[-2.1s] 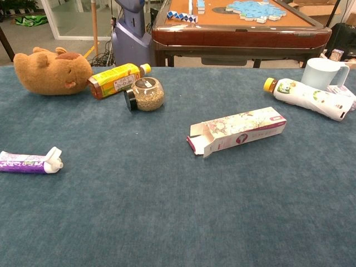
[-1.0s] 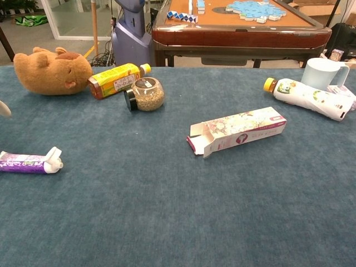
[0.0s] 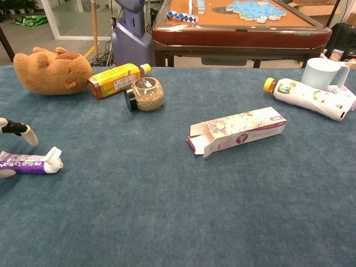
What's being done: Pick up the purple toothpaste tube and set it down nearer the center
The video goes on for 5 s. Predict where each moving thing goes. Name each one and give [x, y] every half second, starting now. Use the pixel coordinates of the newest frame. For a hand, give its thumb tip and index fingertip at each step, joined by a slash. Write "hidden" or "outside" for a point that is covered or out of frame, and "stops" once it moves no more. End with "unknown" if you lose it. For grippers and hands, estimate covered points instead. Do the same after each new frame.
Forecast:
purple toothpaste tube: [27, 163] [27, 161] [28, 160] [30, 158] [37, 149] [58, 120] [102, 101] [120, 96] [122, 95] [117, 93] [115, 86]
left robot hand: [15, 172]/[36, 145] [20, 170]/[38, 145] [23, 169]/[38, 149] [26, 166]/[35, 151] [33, 156]/[34, 143] [57, 127]/[57, 111] [99, 110]/[101, 92] [116, 103]/[117, 86] [118, 103]/[120, 85] [114, 100]/[115, 83] [110, 95]/[109, 78]
right robot hand: outside outside outside outside outside outside [280, 66]/[238, 11] [206, 82]/[169, 38] [177, 93]/[144, 55] [186, 96]/[156, 59] [189, 96]/[161, 60]

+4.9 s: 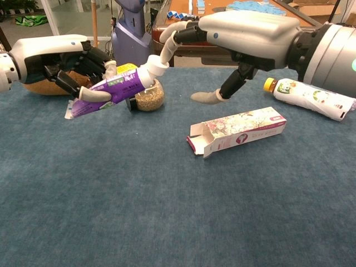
purple toothpaste tube: [116, 89] [111, 76] [114, 66] [117, 60] [124, 58] [127, 59] [126, 58] [117, 70] [106, 118] [104, 147] [105, 147]
left robot hand: [111, 97]/[110, 80] [106, 86]/[104, 68] [109, 76]/[106, 58] [112, 72]/[108, 52] [118, 69]/[114, 49] [123, 69]/[118, 50] [124, 69]/[118, 47] [113, 80]/[110, 59] [103, 125]/[104, 110] [93, 133]/[112, 121] [33, 114]/[53, 90]
right robot hand: [191, 97]/[164, 62] [179, 90]/[152, 48] [128, 23]/[137, 24] [97, 3]/[134, 11] [78, 4]/[127, 8] [72, 2]/[125, 8] [80, 0]/[127, 3] [122, 0]/[145, 0] [197, 14]/[188, 0] [267, 37]/[248, 0] [346, 72]/[327, 7]

